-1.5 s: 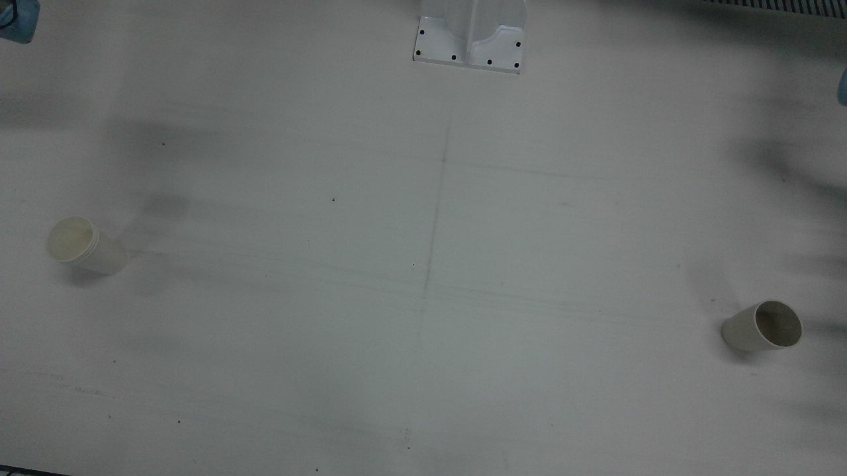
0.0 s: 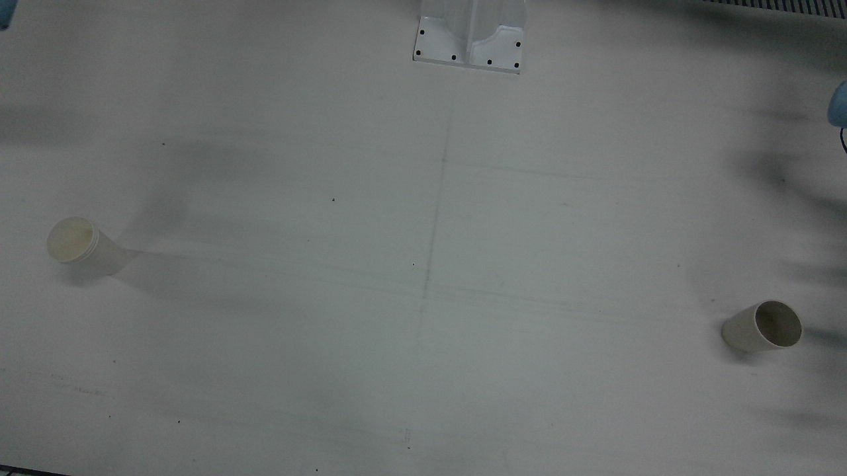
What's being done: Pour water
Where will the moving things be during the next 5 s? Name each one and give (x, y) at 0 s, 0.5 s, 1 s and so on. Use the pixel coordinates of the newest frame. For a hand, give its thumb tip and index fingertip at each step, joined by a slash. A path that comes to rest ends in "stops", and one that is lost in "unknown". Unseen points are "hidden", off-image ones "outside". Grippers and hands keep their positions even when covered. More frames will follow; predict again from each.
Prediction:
right robot hand: outside outside outside (787, 270)/(835, 358) (775, 275)/(820, 360) (762, 280)/(805, 363) (752, 282)/(793, 362) (742, 282)/(780, 360) (730, 282)/(765, 357) (723, 283)/(755, 357) (717, 286)/(749, 356)

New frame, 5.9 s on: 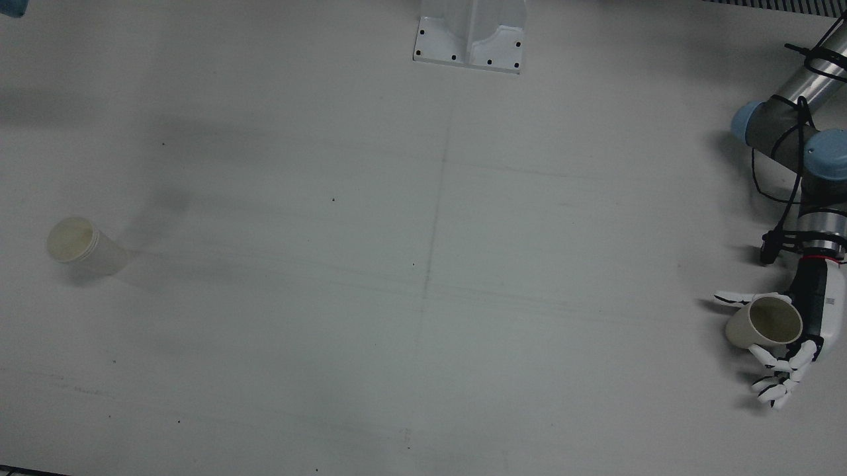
grey-beige paper cup: (764, 323) (764, 320) (761, 316) (754, 309) (750, 306) (745, 304) stops
left robot hand: outside outside outside outside outside outside outside outside (54, 202)/(16, 272) (82, 204)/(47, 276) (111, 208)/(80, 279)
right robot hand: (715, 295)/(750, 348) (717, 304)/(749, 345) (717, 308)/(745, 340) (710, 301)/(736, 334) (706, 298)/(731, 331) (703, 296)/(727, 329) stops

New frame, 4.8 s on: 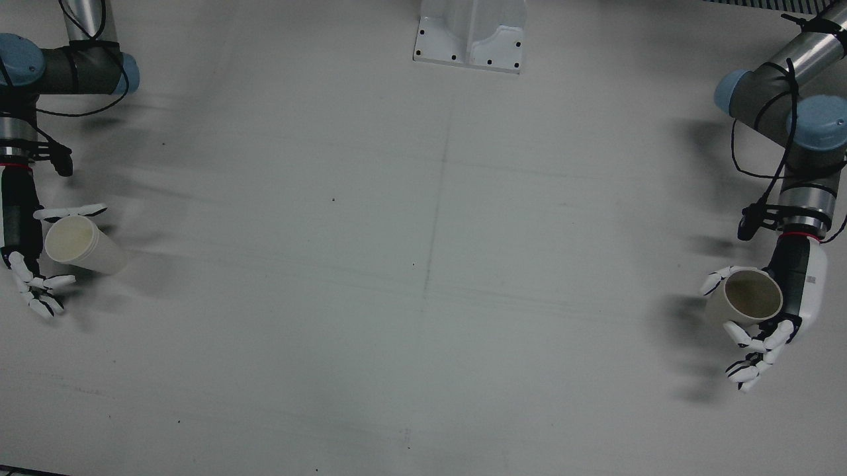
white paper cup: (85, 245) (86, 245) (87, 245) (84, 241) (48, 219) (27, 206) (29, 204) (56, 211) (95, 215) (141, 196) (187, 177)
grey-beige paper cup: (745, 297) (746, 297) (747, 296) (744, 294) (694, 280) (627, 268) (534, 258) (462, 242) (412, 226) (401, 219) (389, 213)
left robot hand: (106, 206)/(74, 279) (121, 212)/(91, 281) (133, 213)/(104, 277) (135, 204)/(103, 260) (108, 186)/(61, 239) (95, 176)/(37, 226) (106, 180)/(40, 226) (136, 192)/(73, 235) (171, 198)/(117, 239) (192, 176)/(157, 223) (213, 154)/(196, 207)
right robot hand: (703, 292)/(725, 323) (704, 292)/(726, 322) (705, 292)/(727, 321) (703, 290)/(724, 319) (655, 276)/(672, 305) (598, 261)/(603, 293) (527, 244)/(510, 281) (465, 226)/(439, 263) (418, 210)/(390, 246) (408, 206)/(379, 240) (397, 201)/(367, 234)

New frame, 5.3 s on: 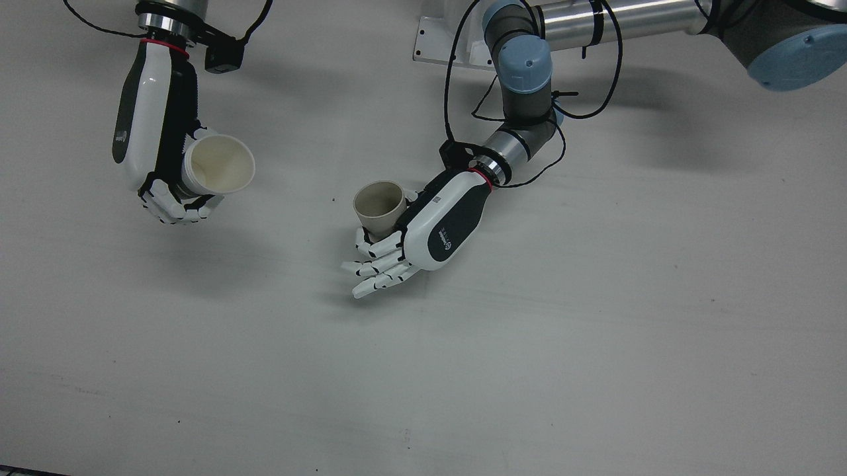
white paper cup: (217, 165) (285, 196) (307, 173) (300, 152) (252, 130) (181, 106) (159, 96) (167, 104) (149, 118) (103, 137) (64, 155)
grey-beige paper cup: (381, 209) (370, 204) (368, 202) (367, 200) (369, 202) (377, 209) (386, 210) (397, 205) (405, 204) (431, 222) (524, 261)
left robot hand: (226, 140)/(221, 197) (295, 174)/(281, 227) (317, 147)/(298, 203) (312, 125)/(288, 182) (267, 110)/(243, 160) (197, 110)/(177, 137) (176, 132)/(155, 129) (194, 139)/(174, 136) (188, 150)/(164, 149) (154, 164)/(122, 167) (116, 177)/(82, 184)
right robot hand: (390, 198)/(360, 230) (380, 193)/(349, 223) (378, 191)/(348, 222) (377, 190)/(346, 221) (379, 192)/(348, 224) (386, 198)/(354, 232) (395, 196)/(362, 233) (407, 190)/(373, 227) (416, 190)/(380, 227) (441, 206)/(404, 245) (528, 243)/(498, 285)

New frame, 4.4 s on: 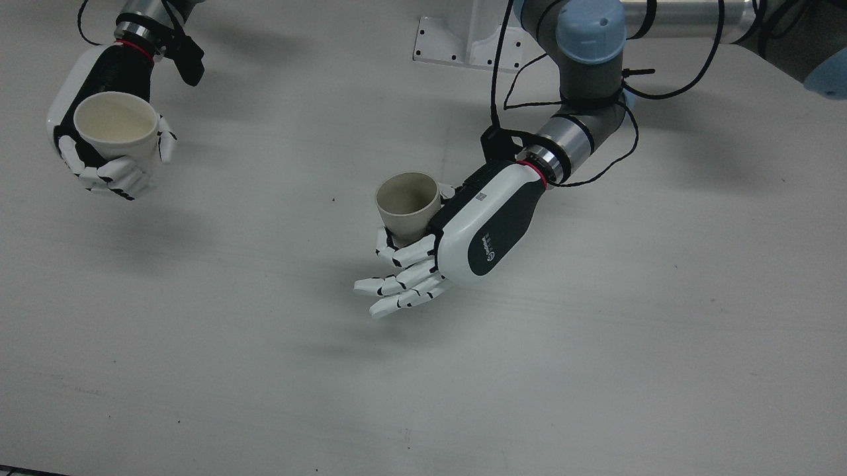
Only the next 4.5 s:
white paper cup: (118, 131) (70, 150) (50, 168) (30, 186) (12, 203) (4, 210) (0, 215) stops
grey-beige paper cup: (409, 208) (487, 255) (612, 277) (738, 300) (846, 319) (846, 314) (835, 308) (825, 307) stops
left robot hand: (167, 160)/(136, 163) (124, 172)/(89, 179) (99, 188)/(65, 195) (74, 203)/(42, 211) (50, 217)/(20, 225) (31, 218)/(7, 228) (17, 219)/(0, 232) (15, 224)/(0, 239) (15, 219)/(0, 249) (12, 199)/(0, 260)
right robot hand: (420, 193)/(383, 230) (495, 236)/(458, 278) (607, 258)/(594, 301) (720, 281)/(729, 323) (817, 300)/(846, 342) (812, 303)/(838, 334) (797, 303)/(821, 328) (785, 303)/(808, 327) (788, 290)/(809, 330) (786, 262)/(804, 335)

